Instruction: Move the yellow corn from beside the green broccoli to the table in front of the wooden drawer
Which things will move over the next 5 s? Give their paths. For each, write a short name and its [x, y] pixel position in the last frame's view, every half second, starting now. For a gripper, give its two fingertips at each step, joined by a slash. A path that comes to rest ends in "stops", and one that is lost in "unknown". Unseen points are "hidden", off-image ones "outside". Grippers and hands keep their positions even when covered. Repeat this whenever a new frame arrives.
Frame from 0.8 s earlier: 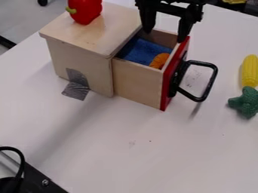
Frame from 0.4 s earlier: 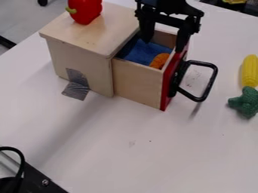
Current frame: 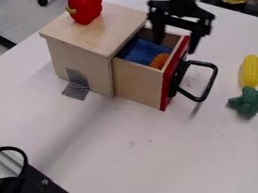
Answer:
yellow toy corn: [250, 71] [250, 71] [250, 72] [248, 72] [254, 48] [242, 19] [187, 34] [148, 93] [128, 133] [136, 141] [134, 143]
black robot gripper: [158, 44]/[191, 54] [208, 49]/[233, 59] [236, 62]/[256, 71] [231, 80]/[256, 88] [242, 57]/[256, 64] [226, 31]/[250, 38] [166, 49]/[197, 60] [126, 110]/[154, 121] [107, 149]/[132, 160] [116, 151]/[142, 163] [112, 146]/[142, 160]

